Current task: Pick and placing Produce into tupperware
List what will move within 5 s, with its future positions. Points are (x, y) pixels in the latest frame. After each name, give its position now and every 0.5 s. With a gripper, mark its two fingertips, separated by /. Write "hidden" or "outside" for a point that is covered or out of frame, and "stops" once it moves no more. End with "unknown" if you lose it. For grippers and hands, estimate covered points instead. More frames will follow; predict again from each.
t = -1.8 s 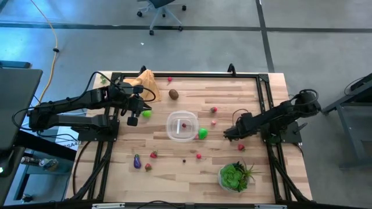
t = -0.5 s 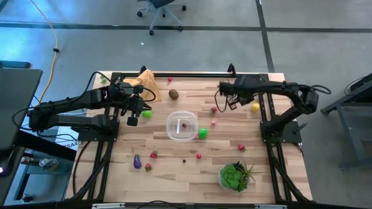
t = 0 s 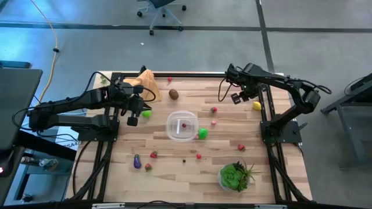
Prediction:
robot's right gripper: (249, 101)/(252, 100) (252, 102)/(259, 100) (252, 107)/(259, 107) (249, 101)/(256, 102) (250, 99)/(257, 101) (256, 101)/(262, 102) (253, 105)/(259, 106) (252, 101)/(259, 102) (251, 98)/(258, 100) (250, 96)/(256, 98) (247, 97)/(254, 98)

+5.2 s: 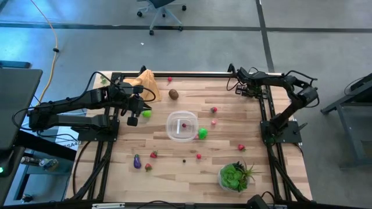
robot's right gripper: (247, 97)/(253, 98) (247, 96)/(254, 98) (252, 92)/(258, 95) (247, 93)/(253, 95) (232, 86)/(238, 86) (246, 71)/(246, 71) (253, 76)/(253, 76) (256, 81)/(256, 81) (258, 85)/(258, 85) (257, 86)/(257, 86) (255, 86)/(255, 86)

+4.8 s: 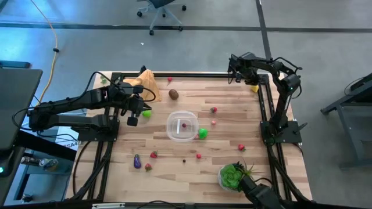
yellow lemon: (255, 88) (255, 88) (255, 88) hidden hidden hidden hidden (253, 86) (250, 89) (245, 94) (242, 98)
robot's right gripper: (255, 87)/(255, 87) (255, 87)/(255, 87) (253, 87)/(253, 87) (255, 85)/(255, 85) (255, 85)/(255, 85) (258, 90)/(258, 90) (258, 86)/(258, 86) (257, 83)/(257, 83) (254, 85)/(254, 85) (247, 88)/(247, 88) (237, 94)/(237, 94)

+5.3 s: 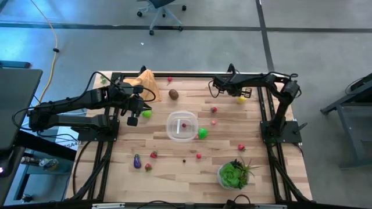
yellow lemon: (242, 99) (245, 103) hidden (244, 96) (243, 93) (240, 92) (238, 89) (239, 87) (238, 88) (235, 87) (236, 93)
robot's right gripper: (237, 92)/(237, 92) (251, 95)/(251, 95) (253, 102)/(253, 102) (248, 94)/(248, 94) (247, 87)/(247, 87) (241, 89)/(242, 89) (237, 86)/(244, 88) (236, 83)/(244, 86) (236, 83)/(244, 84) (234, 84)/(243, 86) (229, 89)/(237, 91)

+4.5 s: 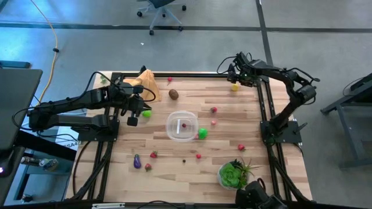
yellow lemon: (235, 87) (236, 93) (237, 99) (236, 102) (235, 104) (234, 104) (233, 104) stops
robot's right gripper: (234, 84)/(243, 86) (229, 89)/(237, 91) (234, 96)/(243, 98) (233, 100)/(242, 102) (231, 103)/(240, 104) (230, 103)/(239, 105) (230, 104)/(237, 106) (229, 103)/(236, 105) (225, 102)/(232, 101) (226, 102)/(234, 102) (227, 106)/(236, 107)

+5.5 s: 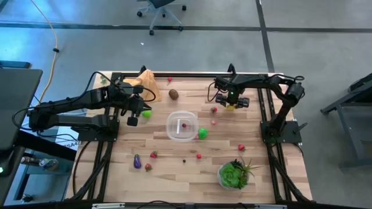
yellow lemon: (230, 107) (230, 105) (229, 105) (228, 105) (229, 105) hidden hidden (196, 105) (187, 111) (185, 119) (186, 121)
robot's right gripper: (226, 107)/(235, 109) (226, 105)/(235, 107) (225, 107)/(233, 108) (225, 108)/(232, 109) (226, 106)/(233, 107) (224, 102)/(230, 101) (207, 103)/(211, 100) (194, 110)/(195, 105) (185, 117)/(187, 111) (185, 124)/(186, 119) (187, 126)/(188, 120)

